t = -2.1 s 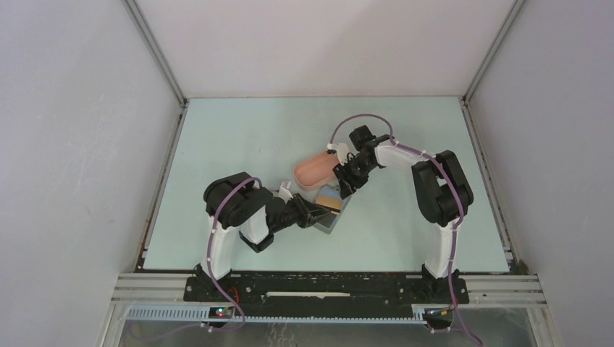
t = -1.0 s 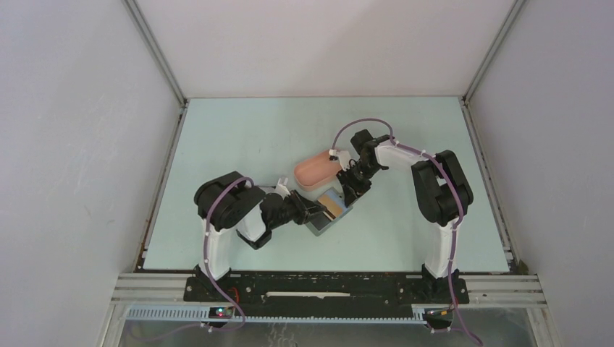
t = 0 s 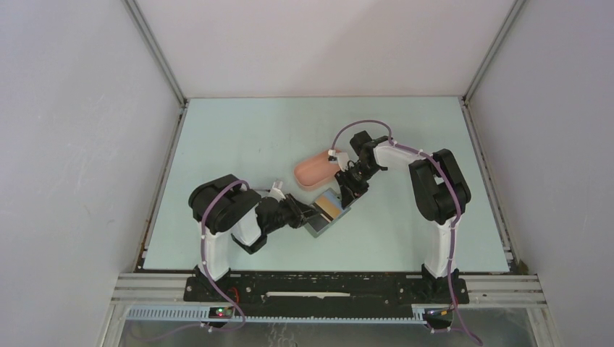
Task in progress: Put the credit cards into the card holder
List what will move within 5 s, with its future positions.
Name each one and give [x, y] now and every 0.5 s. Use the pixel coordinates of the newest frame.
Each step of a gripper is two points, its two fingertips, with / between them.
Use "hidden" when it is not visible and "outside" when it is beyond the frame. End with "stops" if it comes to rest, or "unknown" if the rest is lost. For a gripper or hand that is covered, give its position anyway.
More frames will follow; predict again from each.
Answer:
robot's left gripper: [319, 211]/[320, 210] [320, 211]/[320, 211] [323, 208]/[323, 208] [323, 208]/[324, 207] [320, 209]/[321, 208] [322, 208]/[322, 208] [320, 208]/[321, 207] [305, 199]/[309, 199] [273, 188]/[290, 189] [269, 189]/[291, 190] [280, 161]/[304, 166]
robot's right gripper: [343, 207]/[346, 205] [343, 208]/[346, 206] [342, 208]/[344, 207] [344, 208]/[348, 205] [343, 202]/[346, 199] [342, 208]/[344, 207] [345, 204]/[348, 202] [355, 185]/[357, 181] [366, 184]/[369, 173] [372, 180]/[378, 165] [377, 172]/[385, 157]

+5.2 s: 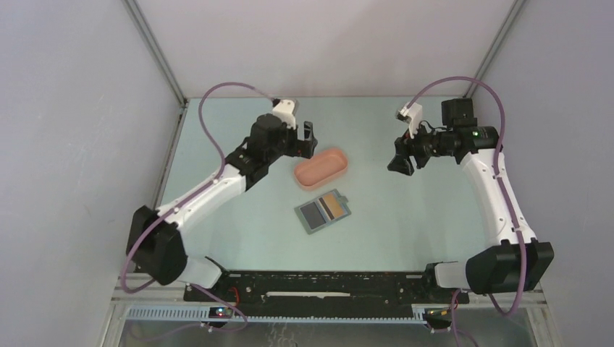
robot's left gripper: [290, 136]/[315, 142] [286, 138]/[306, 149] [288, 149]/[305, 163] [294, 151]/[308, 163] [283, 138]/[302, 141] [282, 190]/[292, 185] [285, 206]/[294, 200] [290, 213]/[299, 206] [295, 218]/[304, 210] [297, 222]/[306, 214] [302, 220]/[312, 212]
robot's right gripper: [388, 167]/[397, 154] [389, 176]/[394, 160] [380, 187]/[381, 172] [376, 185]/[379, 175] [351, 199]/[353, 189] [343, 208]/[350, 198] [345, 212]/[356, 196] [341, 207]/[354, 198] [339, 208]/[348, 205] stops

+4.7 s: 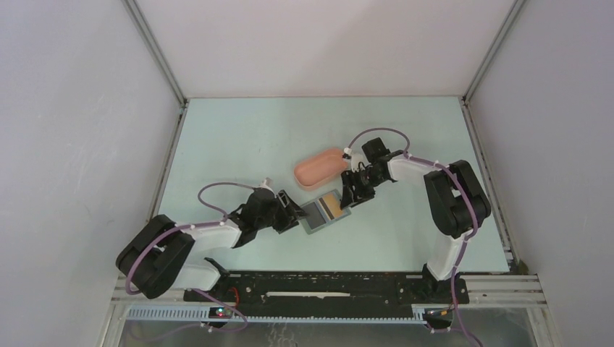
robot's left gripper: [298, 222]/[308, 214] [305, 218]/[314, 211] [310, 210]/[319, 205] [318, 206]/[327, 202] [320, 205]/[327, 202] [319, 205]/[326, 202] [318, 208]/[324, 205] [316, 210]/[321, 207] [318, 211]/[323, 209] [324, 207]/[331, 204] [327, 206]/[333, 204]
robot's right gripper: [341, 208]/[350, 206] [335, 211]/[342, 209] [336, 210]/[344, 209] [343, 207]/[351, 206] [347, 201]/[347, 186] [343, 210]/[338, 197] [338, 207]/[335, 200] [337, 203]/[336, 202] [339, 201]/[339, 198] [344, 199]/[344, 195] [343, 200]/[344, 194]

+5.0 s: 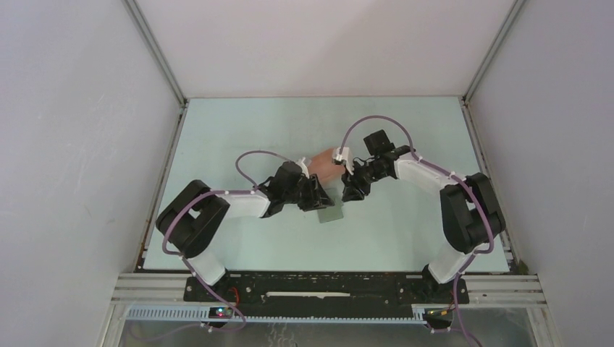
grey-green card holder: [328, 205] [328, 205] [328, 205] [328, 205] [331, 207] [335, 210] [340, 213] [340, 216] stops
robot's left gripper: [327, 206]/[333, 204] [307, 192]/[314, 192] [302, 208]/[311, 208] [313, 213]/[322, 211] [318, 210]/[325, 208] [325, 209]/[329, 208] [337, 222]/[342, 222] [321, 203]/[328, 206] [312, 214]/[318, 219] [321, 207]/[329, 213] [325, 210]/[330, 213]
robot's right gripper: [342, 200]/[343, 194] [337, 194]/[340, 185] [335, 198]/[341, 191] [335, 201]/[341, 197] [339, 200]/[340, 199] [345, 198]/[345, 198] [343, 198]/[343, 198] [347, 204]/[347, 204] [346, 209]/[346, 209] stops

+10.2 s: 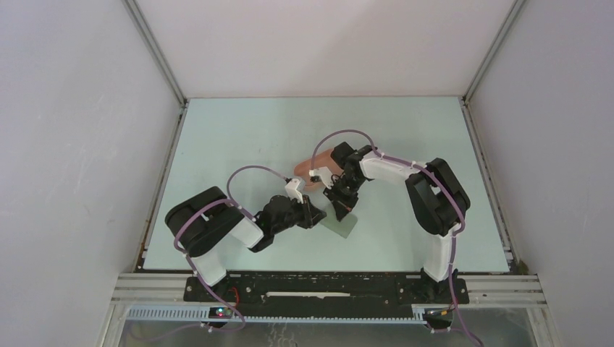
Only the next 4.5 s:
grey-green card holder: [339, 220] [339, 220] [339, 220] [339, 220] [338, 217] [358, 198] [370, 187] stops
robot's left gripper: [324, 213]/[326, 213] [323, 208]/[326, 209] [303, 197]/[311, 201] [275, 185]/[297, 195] [272, 191]/[294, 198] [271, 192]/[293, 199] [248, 156]/[272, 162] [237, 156]/[263, 165] [236, 158]/[261, 169] [236, 158]/[261, 169]
robot's right gripper: [339, 220]/[339, 220] [344, 210]/[346, 204] [363, 201]/[368, 175] [343, 229]/[346, 204] [338, 231]/[342, 211] [371, 195]/[386, 178] [407, 137]/[435, 119] [411, 142]/[438, 129] [409, 146]/[436, 133] [409, 147]/[435, 134]

